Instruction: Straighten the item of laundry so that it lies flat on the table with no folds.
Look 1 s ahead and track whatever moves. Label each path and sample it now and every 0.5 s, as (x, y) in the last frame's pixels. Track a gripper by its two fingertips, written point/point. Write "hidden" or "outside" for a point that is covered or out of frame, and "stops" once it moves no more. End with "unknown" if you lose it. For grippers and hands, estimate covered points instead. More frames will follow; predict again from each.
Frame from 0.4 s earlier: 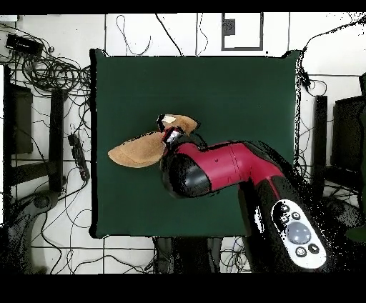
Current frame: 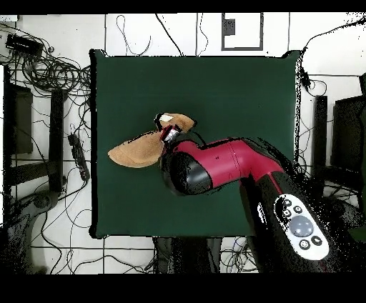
gripper: (179, 127)/(179, 127) (179, 129)/(179, 129) (185, 133)/(185, 133)

